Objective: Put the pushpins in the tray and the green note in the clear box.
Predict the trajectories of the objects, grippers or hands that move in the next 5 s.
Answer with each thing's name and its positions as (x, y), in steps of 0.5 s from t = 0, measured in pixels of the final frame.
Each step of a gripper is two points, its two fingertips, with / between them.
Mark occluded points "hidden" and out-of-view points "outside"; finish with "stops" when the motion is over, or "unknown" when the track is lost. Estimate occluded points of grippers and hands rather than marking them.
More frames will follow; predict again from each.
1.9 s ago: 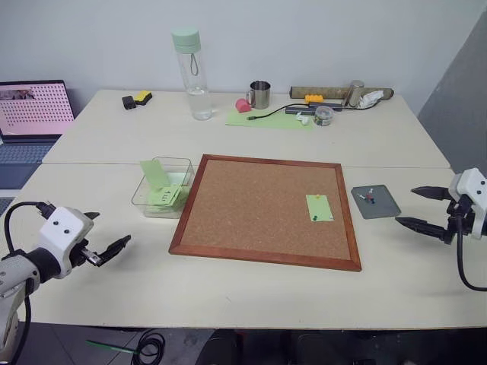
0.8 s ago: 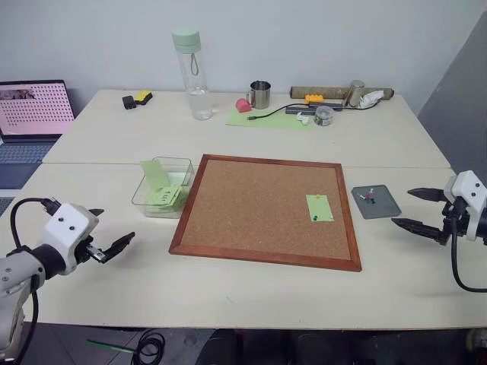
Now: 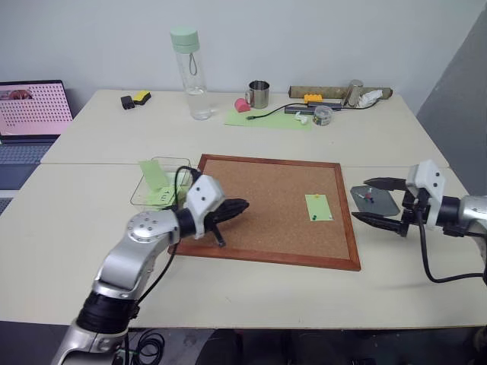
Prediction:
yellow pushpin: (317, 196) (318, 196) (317, 196) (315, 196) (317, 192) (331, 184) (374, 202) hidden hidden hidden hidden
white pushpin: (330, 217) hidden (330, 217) (329, 217) (328, 216) (327, 216) (327, 216) (326, 216) (326, 216) (326, 217) (348, 211)
left gripper: (246, 201)/(250, 205) (266, 208)/(269, 211) (265, 208)/(267, 210) stops
right gripper: (363, 182)/(352, 214) (331, 179)/(317, 204) (320, 186)/(310, 202) (316, 193)/(313, 198) (317, 190)/(314, 193) (334, 181)/(331, 185) (384, 198)/(377, 205) (342, 199)/(334, 217) (330, 207)/(323, 218) (327, 215)/(325, 219) (351, 208)/(347, 211)

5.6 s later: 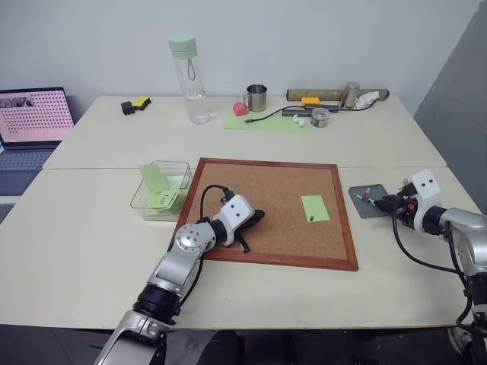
green note: (315, 208) (315, 208) (315, 209) (315, 202) (317, 186) (306, 177) (299, 171) (297, 178) (291, 181) (279, 172) (256, 157)
green pushpin: (311, 219) (311, 219) (311, 219) (311, 213) (313, 198) (304, 193) (298, 191) (296, 193) (307, 195) (371, 197) hidden
left gripper: (263, 211)/(265, 213) (263, 211)/(265, 213) (262, 211)/(265, 214) (261, 211)/(264, 214) (259, 210)/(262, 213) (282, 194)/(286, 195) (298, 177)/(301, 179) (292, 175)/(294, 177) (287, 177)/(289, 179) (276, 168)/(278, 169) (254, 155)/(256, 157)
right gripper: (380, 198)/(374, 202) (334, 205)/(326, 218) (312, 210)/(306, 222) (310, 210)/(308, 214) (312, 195)/(310, 198) (302, 191)/(301, 195) (296, 189)/(295, 192) (294, 191)/(293, 195) (306, 193)/(305, 196) (369, 194)/(369, 197) (380, 184)/(370, 201)

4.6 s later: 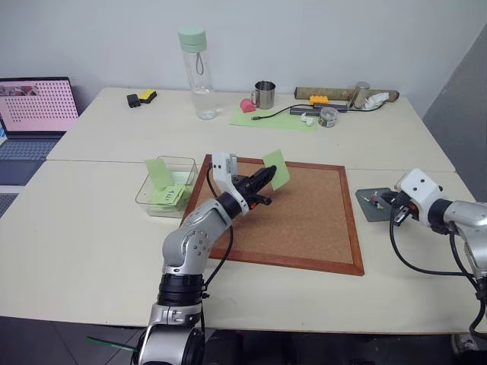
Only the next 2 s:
green note: (276, 170) (251, 154) (212, 153) (193, 160) (173, 167)
left gripper: (274, 166)/(276, 167) (249, 152)/(251, 154) (194, 158)/(201, 163) (149, 176)/(164, 188) (103, 195)/(126, 213)
right gripper: (382, 194)/(381, 197) (379, 181)/(367, 201) (362, 173)/(351, 202) (368, 178)/(358, 207) (375, 183)/(365, 211)

